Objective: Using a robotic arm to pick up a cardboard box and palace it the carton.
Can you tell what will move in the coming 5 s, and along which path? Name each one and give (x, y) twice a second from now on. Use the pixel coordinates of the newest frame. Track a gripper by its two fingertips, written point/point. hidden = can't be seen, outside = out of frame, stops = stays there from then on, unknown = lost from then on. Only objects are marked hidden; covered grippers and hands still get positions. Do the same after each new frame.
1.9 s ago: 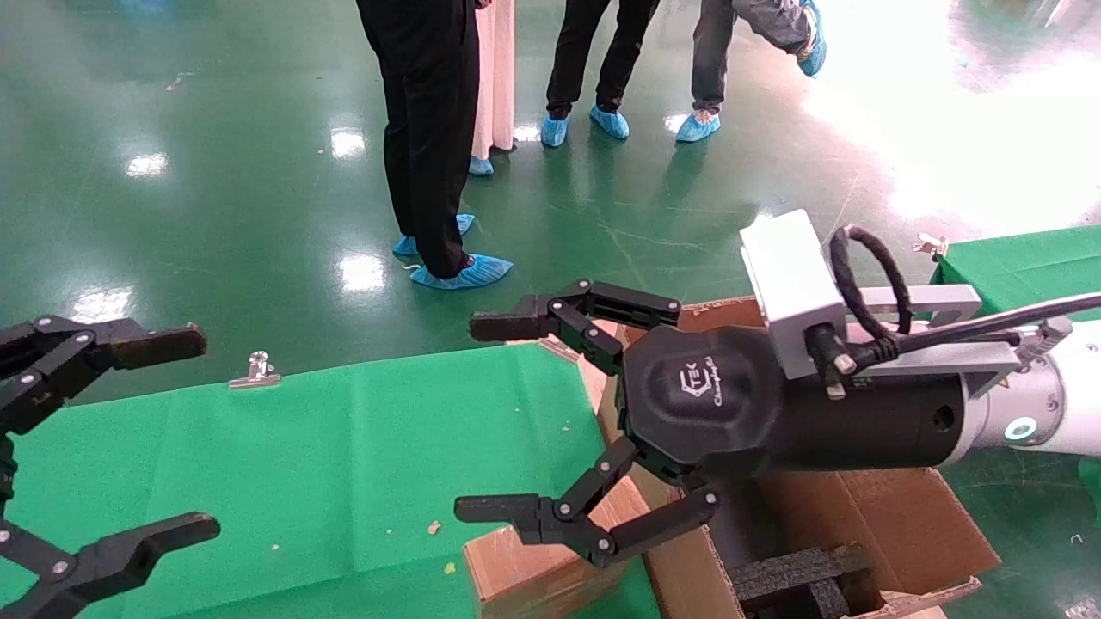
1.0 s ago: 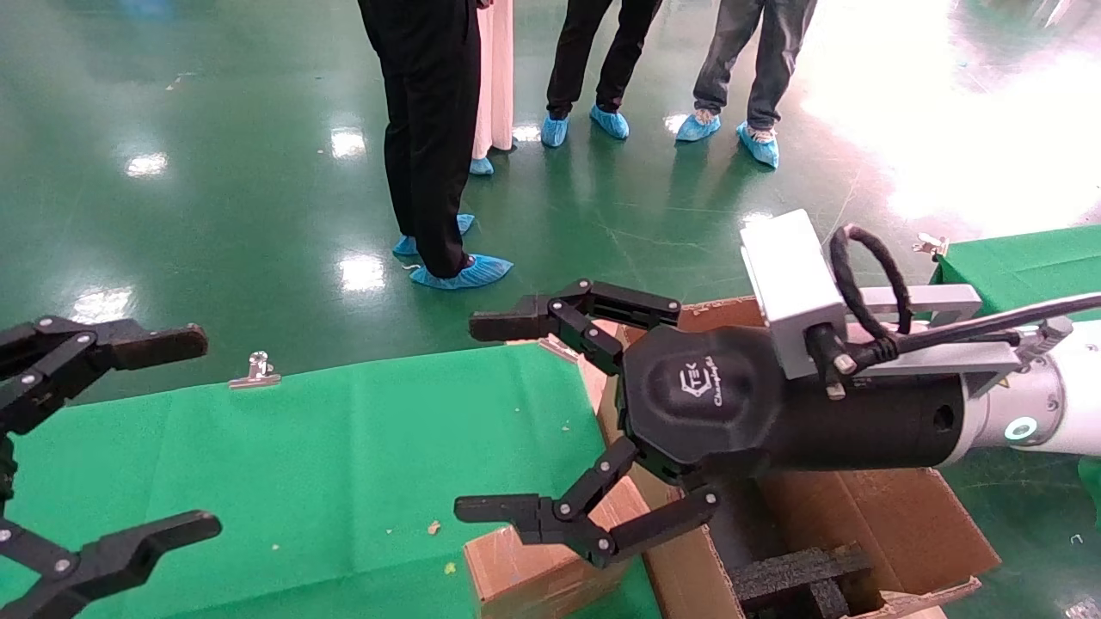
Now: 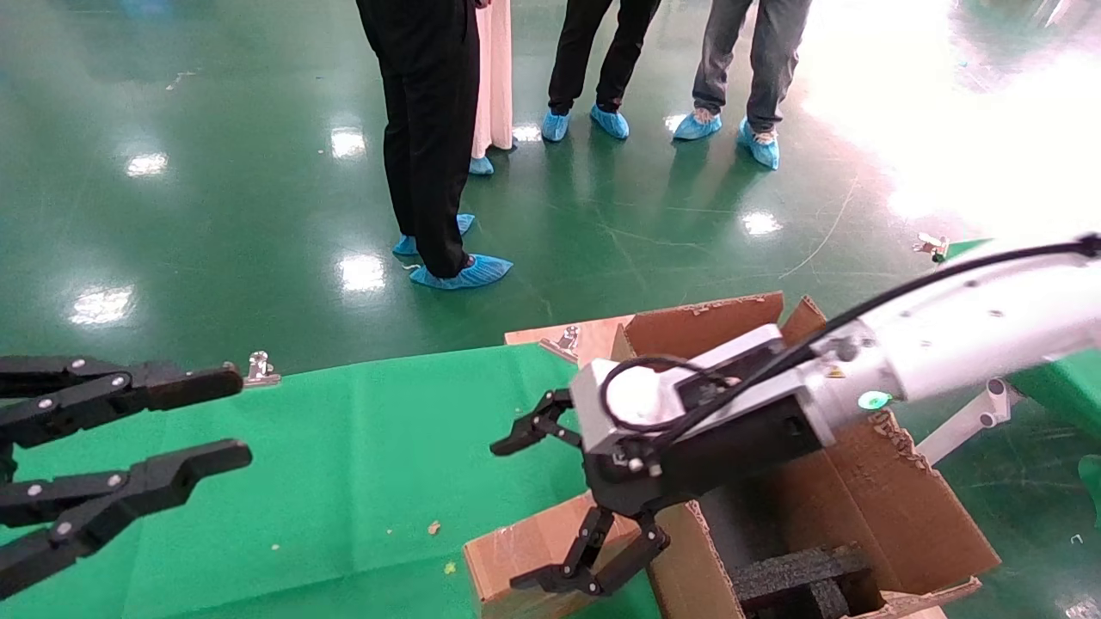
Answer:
small brown cardboard box: (554, 561) (554, 561) (554, 561) (554, 561) (558, 566) (563, 571) (544, 492) (616, 401) (688, 309) (829, 373) (831, 392)
robot's left gripper: (150, 475)/(140, 385) (157, 442)/(154, 411) (158, 430)/(157, 421) (157, 441)/(154, 411) (150, 474)/(140, 385) (130, 511)/(117, 364) (120, 524)/(107, 358) stops
robot's right gripper: (514, 561)/(499, 454) (552, 583)/(519, 494) (588, 587)/(541, 512) (589, 585)/(542, 512) (584, 584)/(543, 521) (571, 574)/(547, 537) (560, 504)/(547, 484) (572, 346)/(563, 327) (665, 292)/(656, 273) (819, 328)/(812, 309) (856, 372)/(850, 354)

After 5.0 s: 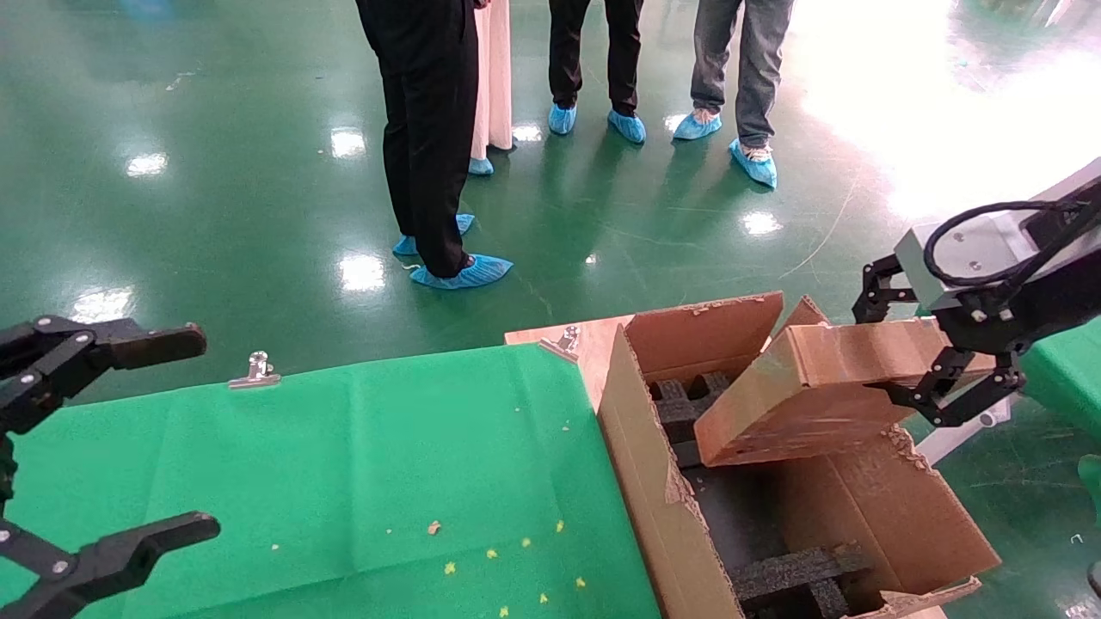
small brown cardboard box: (831, 392) (860, 402) (855, 415) (856, 426) (863, 428) (859, 426) (846, 431) (832, 443) (822, 460) (821, 472) (819, 480)
robot's right gripper: (856, 372)/(850, 354) (864, 376)/(866, 363) (860, 386)/(868, 378) (860, 387)/(868, 380) (870, 388)/(880, 383) (867, 385)/(878, 382) (852, 392)/(864, 389) (830, 412)/(840, 409) (818, 431)/(828, 427) (817, 447)/(827, 444) (818, 463)/(828, 459)

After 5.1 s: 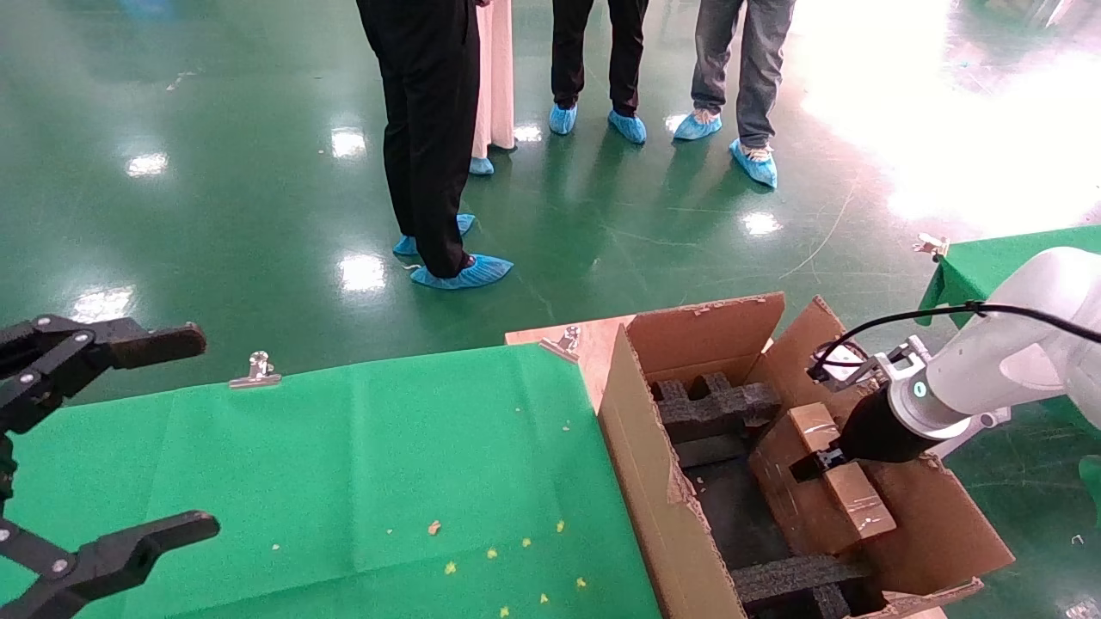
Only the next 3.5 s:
small brown cardboard box: (819, 481) (817, 483) (812, 485) (783, 495) stops
robot's right gripper: (817, 464)/(827, 461) (814, 470)/(824, 466) (809, 470)/(827, 463) (794, 441)/(830, 427) (715, 323)/(760, 301) (616, 287)/(655, 258) (569, 315)/(605, 283) (472, 369)/(503, 322)

